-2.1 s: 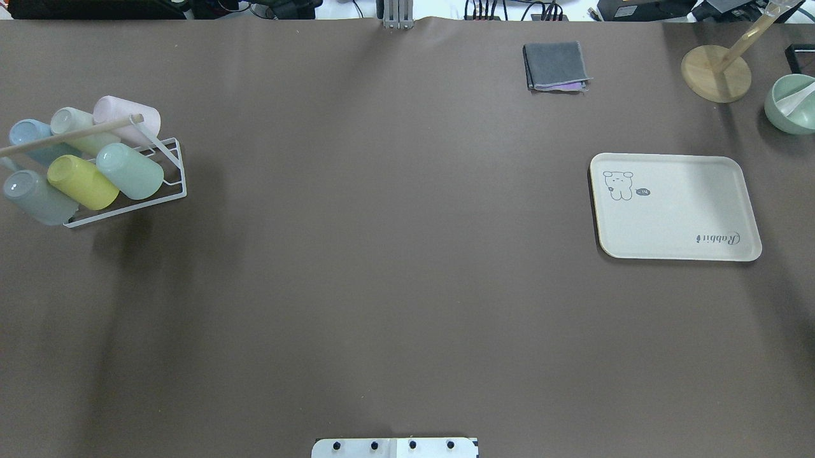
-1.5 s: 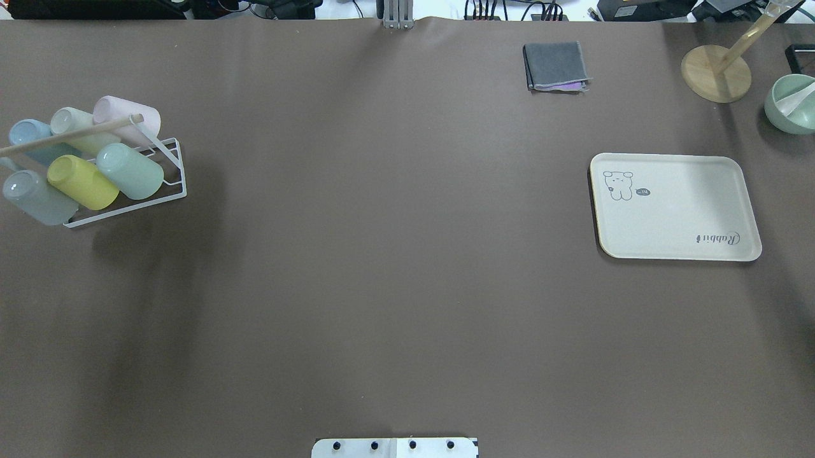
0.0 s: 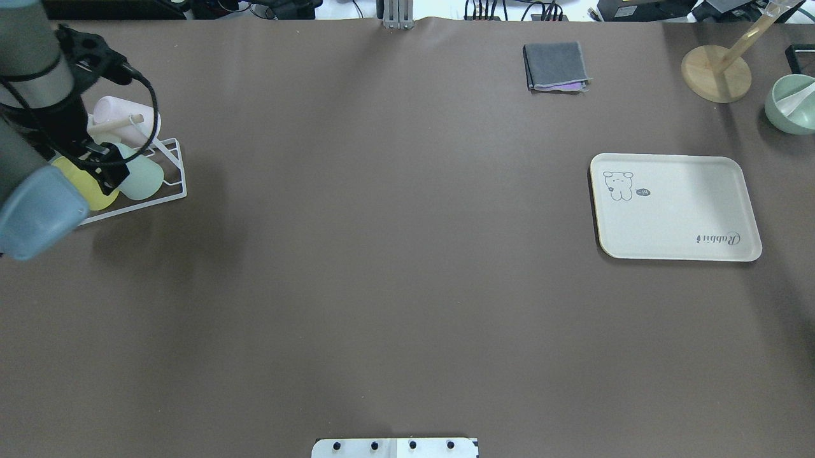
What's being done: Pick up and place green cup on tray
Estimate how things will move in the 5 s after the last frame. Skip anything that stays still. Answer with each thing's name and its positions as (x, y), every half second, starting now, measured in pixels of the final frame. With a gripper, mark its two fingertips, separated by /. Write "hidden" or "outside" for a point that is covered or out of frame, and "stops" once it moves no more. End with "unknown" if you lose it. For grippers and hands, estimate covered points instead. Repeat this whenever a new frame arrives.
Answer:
robot's left gripper: (51, 159)/(107, 188) (88, 141)/(107, 196) (102, 126)/(95, 181) (119, 128)/(99, 179) (143, 134)/(114, 181) (145, 140)/(115, 183) (152, 145)/(122, 183) (144, 149)/(117, 187) (138, 147)/(113, 185) (137, 144)/(112, 181) (134, 140)/(109, 176)
robot's right gripper: outside outside outside outside outside (777, 217)/outside (761, 221)/(802, 217) (742, 211)/(781, 206) (734, 209)/(766, 206) (736, 210)/(758, 208) (739, 212)/(756, 210)

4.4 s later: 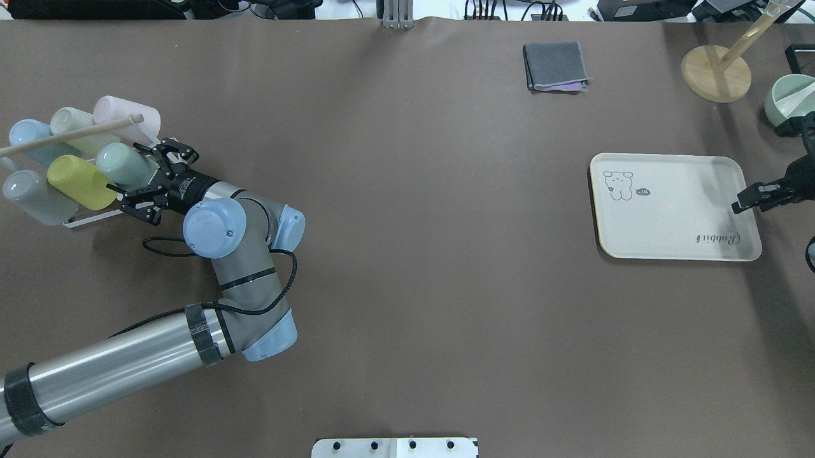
green cup: (130, 170) (129, 167) (128, 163) (123, 165) (114, 172) (106, 179) (149, 185) (228, 178) (286, 154) (337, 132) (357, 128)
white rectangular tray: (674, 207) (674, 207) (676, 215) (654, 205) (611, 174) (568, 143) (500, 145) (435, 170) (410, 180) (389, 189) (388, 193)
robot's left gripper: (137, 145)/(112, 182) (134, 140)/(109, 176) (131, 140)/(109, 172) (124, 137)/(101, 169) (108, 131)/(83, 165) (100, 149)/(76, 187) (119, 170)/(121, 214) (211, 180)/(244, 205) (288, 142)/(326, 153) (331, 126)/(367, 130) (345, 138)/(379, 138)
robot's right gripper: (736, 210)/(758, 208) (739, 211)/(756, 210) (743, 214)/(755, 213) (746, 213)/(749, 213) (733, 191)/(735, 191) (688, 134)/(690, 135) (577, 144)/(579, 144) (497, 176)/(499, 176) (470, 181)/(472, 181) (462, 187)/(465, 187) (458, 188)/(478, 190)

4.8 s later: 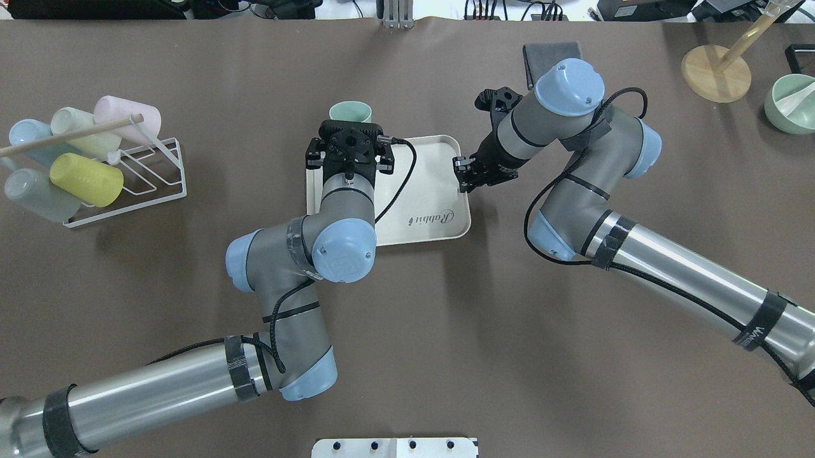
green cup: (350, 123) (369, 136) (373, 145) (374, 151) (376, 159) (380, 169) stops
robot's left gripper: (340, 136)/(375, 137) (358, 143)/(392, 142) (360, 151)/(393, 149) (360, 158)/(393, 154) (364, 165)/(397, 161) (366, 169)/(399, 165) (363, 171)/(409, 165) (355, 159)/(404, 155) (346, 115)/(399, 122) (256, 41)/(305, 67) (80, 35)/(137, 52)
robot's right gripper: (463, 189)/(468, 190) (464, 174)/(501, 178) (528, 134)/(571, 143) (638, 96)/(687, 95) (787, 132)/outside outside outside outside outside outside outside

